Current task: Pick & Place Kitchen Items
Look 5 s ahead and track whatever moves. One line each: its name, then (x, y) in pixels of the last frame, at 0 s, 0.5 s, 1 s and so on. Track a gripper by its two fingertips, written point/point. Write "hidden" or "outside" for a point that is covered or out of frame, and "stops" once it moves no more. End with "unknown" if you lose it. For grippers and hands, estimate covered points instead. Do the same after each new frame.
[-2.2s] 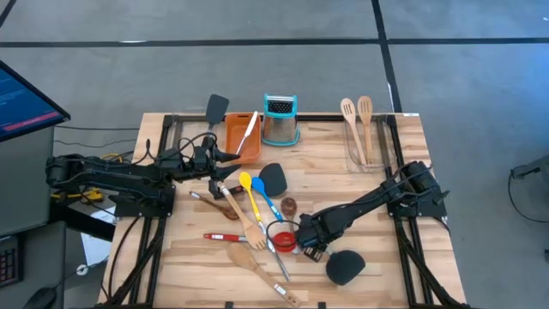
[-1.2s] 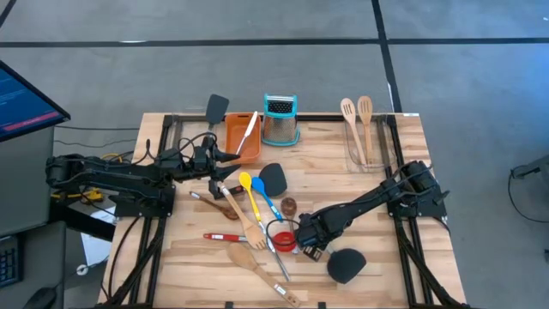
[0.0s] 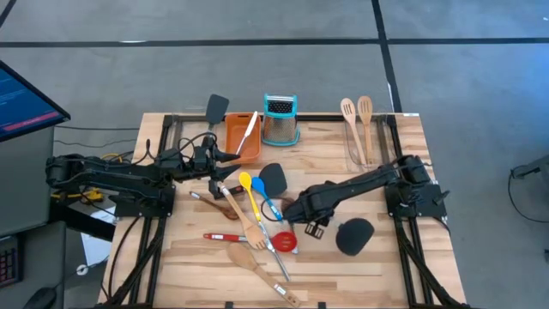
wide black spatula: (337, 227) (324, 200) (311, 174) (307, 167) (306, 167) (303, 169) (302, 170) (301, 170) (300, 170) (300, 169) (307, 166)
robot's left gripper: (241, 157)/(242, 164) (241, 157)/(242, 164) (244, 150)/(245, 155) (271, 150)/(272, 157) (282, 150)/(284, 161) (286, 149)/(287, 160) (286, 150)/(287, 157) (286, 152)/(287, 154) (286, 153)/(287, 154) (286, 152)/(286, 153) (285, 147)/(285, 148)
robot's right gripper: (325, 215)/(327, 209) (313, 189)/(316, 183) (298, 160)/(301, 154) (296, 156)/(299, 150) (296, 156)/(299, 150) (296, 161)/(298, 155) (295, 163)/(297, 157) (295, 163)/(297, 157) (296, 164)/(298, 157) (296, 169)/(299, 155) (308, 179)/(310, 163)

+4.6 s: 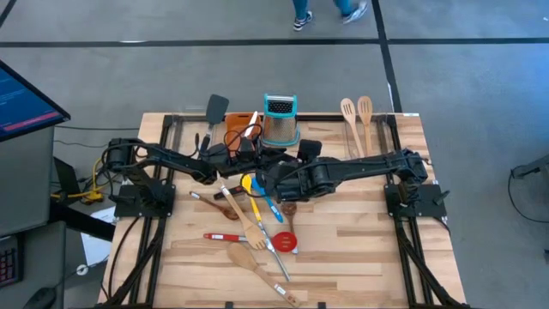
wide black spatula: (300, 169) (309, 166) (270, 147) (231, 128) (196, 114) (179, 118) (181, 131) (183, 140) (184, 143) (183, 144) (181, 150)
robot's left gripper: (286, 151)/(286, 152) (283, 144)/(284, 146) (260, 131)/(261, 133) (211, 110)/(212, 111) (181, 99)/(183, 100) (169, 104)/(170, 104) (178, 116)/(180, 117) (182, 128)/(183, 128) (183, 132)/(185, 132) (178, 130)/(189, 132) (179, 120)/(194, 124)
robot's right gripper: (299, 170)/(302, 155) (308, 178)/(311, 164) (330, 164)/(331, 163) (332, 167)/(333, 166) (332, 162)/(333, 161) (328, 160)/(329, 159) stops

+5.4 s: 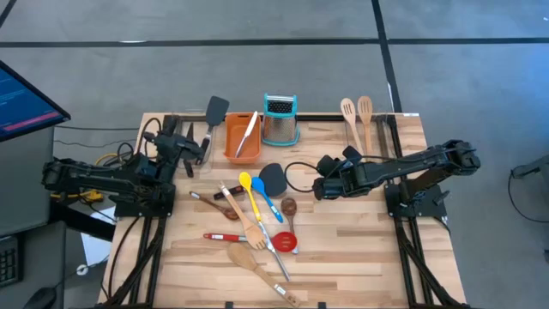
robot's left gripper: (180, 118)/(193, 122) (202, 134)/(205, 137) (205, 158)/(205, 158) (205, 180)/(205, 180) (208, 187)/(208, 187) (212, 195)/(212, 195) (210, 200)/(210, 200) (226, 188)/(226, 188) (238, 173)/(238, 173) stops
robot's right gripper: (325, 163)/(326, 162) (311, 169)/(312, 168) (295, 177)/(296, 176) (295, 177)/(295, 176) (295, 177)/(295, 176) (294, 177)/(295, 176) (291, 176)/(291, 175) (291, 177)/(292, 175) (294, 177)/(295, 176) (300, 171)/(300, 171) (324, 172)/(324, 171)

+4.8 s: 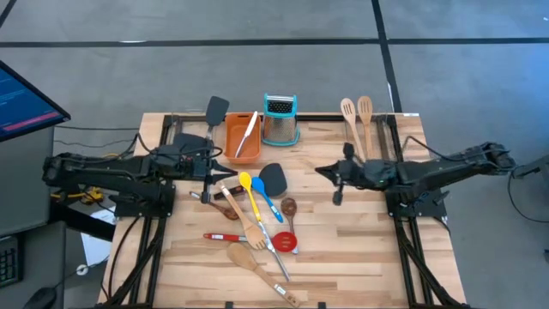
robot's left gripper: (238, 173)/(238, 173) (239, 167)/(239, 167) (253, 160)/(253, 160) (257, 181)/(257, 181) (257, 193)/(257, 193) (254, 195)/(250, 204) (246, 195)/(242, 205) (242, 207)/(237, 217) (241, 209)/(236, 218) (241, 209)/(236, 217) (239, 212)/(238, 213)
robot's right gripper: (315, 170)/(315, 169) (337, 169)/(337, 168) stops

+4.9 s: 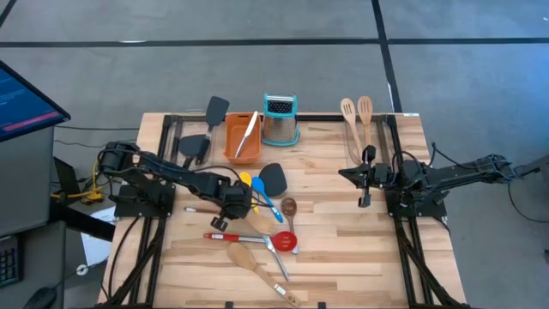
light wooden fork: (240, 214) (239, 208) (246, 181) (260, 162) (272, 147) (280, 151) (282, 153) (284, 151) (285, 151) (307, 141) (335, 136)
robot's left gripper: (239, 211)/(237, 214) (242, 207)/(241, 209) (256, 179)/(256, 181) (273, 141)/(273, 143) (288, 140)/(289, 142) (292, 143)/(293, 145) (293, 145)/(293, 147) (292, 143)/(293, 146) (291, 142)/(294, 148) (268, 137)/(272, 144) (242, 141)/(244, 145)
robot's right gripper: (338, 172)/(338, 172) (338, 172)/(338, 172) (339, 171)/(339, 171) (339, 167)/(339, 167) (327, 153)/(327, 153) (300, 156)/(304, 147) (288, 144)/(293, 135) (290, 141)/(291, 139) (290, 142)/(290, 141) (308, 133)/(308, 133) (350, 119)/(351, 118)

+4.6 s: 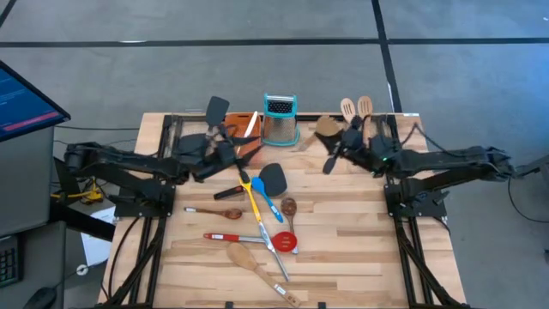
light wooden fork: (313, 139) (341, 135) (369, 130) (377, 132) stops
robot's left gripper: (261, 138)/(264, 144) (241, 142)/(243, 146) (242, 143)/(243, 146) (242, 143)/(243, 146) (242, 143)/(243, 146) (242, 143)/(243, 146) (242, 143)/(243, 146) (242, 143)/(243, 146) (242, 143)/(243, 146) (242, 144)/(244, 147) (246, 168)/(247, 171)
robot's right gripper: (316, 131)/(316, 130) (358, 119)/(358, 118) (382, 125)/(382, 125) (372, 127)/(373, 127) (372, 129)/(373, 129) (368, 123)/(375, 123) (359, 126)/(359, 126) (358, 141)/(358, 141) (341, 155)/(341, 155) (331, 168)/(331, 168) (319, 177)/(319, 177)

